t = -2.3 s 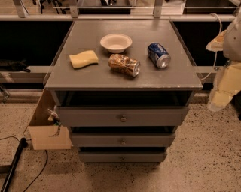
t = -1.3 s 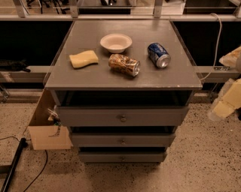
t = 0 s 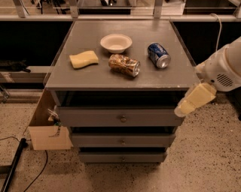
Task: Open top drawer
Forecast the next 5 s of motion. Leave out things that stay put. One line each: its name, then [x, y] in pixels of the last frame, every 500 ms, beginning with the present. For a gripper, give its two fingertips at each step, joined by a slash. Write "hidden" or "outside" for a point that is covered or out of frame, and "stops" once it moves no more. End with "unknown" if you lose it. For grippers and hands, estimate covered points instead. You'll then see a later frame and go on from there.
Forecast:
robot gripper with yellow fingers: [177, 113]/[191, 71] [170, 117]/[185, 78] [163, 121]/[179, 85] [157, 125]/[175, 91] [149, 133]/[165, 99] [142, 139]/[156, 107] [140, 140]/[153, 108] [137, 139]/[150, 108] [135, 136]/[149, 106] [134, 132]/[149, 103] [136, 132]/[150, 104]

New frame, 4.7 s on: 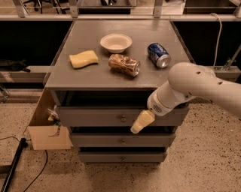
robot gripper with yellow fingers: [133, 131]/[148, 102] [137, 132]/[151, 105] [138, 130]/[152, 104] [138, 126]/[152, 101] [139, 125]/[152, 101] [139, 126]/[153, 102] [139, 125]/[151, 101] [138, 125]/[151, 102] [139, 124]/[150, 104] [139, 124]/[149, 106] [142, 119]/[146, 111]

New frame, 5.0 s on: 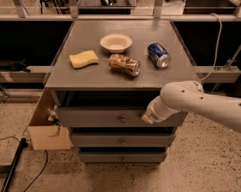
robot gripper with yellow fingers: [142, 119]/[146, 111] [143, 118]/[146, 112] [143, 118]/[146, 112] [143, 118]/[147, 112] [143, 118]/[147, 112] [142, 120]/[148, 111] [138, 126]/[149, 107] [136, 131]/[148, 109] [138, 129]/[147, 111] [141, 125]/[148, 112] [144, 120]/[148, 113]

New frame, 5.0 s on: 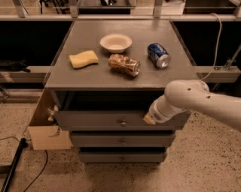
robot gripper with yellow fingers: [144, 120]/[148, 113] [144, 120]/[148, 113] [144, 120]/[148, 113] [142, 122]/[148, 112] [138, 128]/[150, 109] [142, 122]/[149, 112] [144, 122]/[149, 115] [144, 122]/[149, 115] [144, 123]/[149, 116] [144, 125]/[150, 117] [145, 127]/[151, 119]

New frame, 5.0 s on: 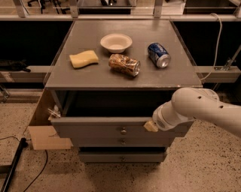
robot gripper with yellow fingers: [145, 127]/[151, 119] [145, 127]/[151, 119] [142, 131]/[151, 118] [139, 137]/[152, 116] [141, 134]/[152, 117] [144, 130]/[152, 118] [144, 130]/[151, 118] [144, 130]/[151, 118] [144, 130]/[151, 118] [138, 140]/[152, 118] [138, 141]/[153, 119]

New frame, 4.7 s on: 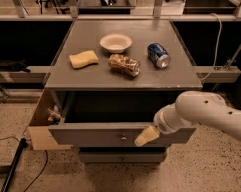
gray top drawer: [123, 119] [123, 119] [123, 120] [123, 121] [123, 122] [123, 124] [123, 125] [123, 125] [123, 125] [123, 125] [123, 127]
robot gripper with yellow fingers: [136, 144]/[153, 118] [139, 140]/[153, 119] [143, 136]/[152, 121] [145, 135]/[152, 123] [145, 139]/[153, 126] [146, 143]/[154, 130] [146, 144]/[154, 131] [146, 144]/[154, 131] [146, 145]/[156, 131] [146, 146]/[157, 132] [146, 150]/[157, 135]

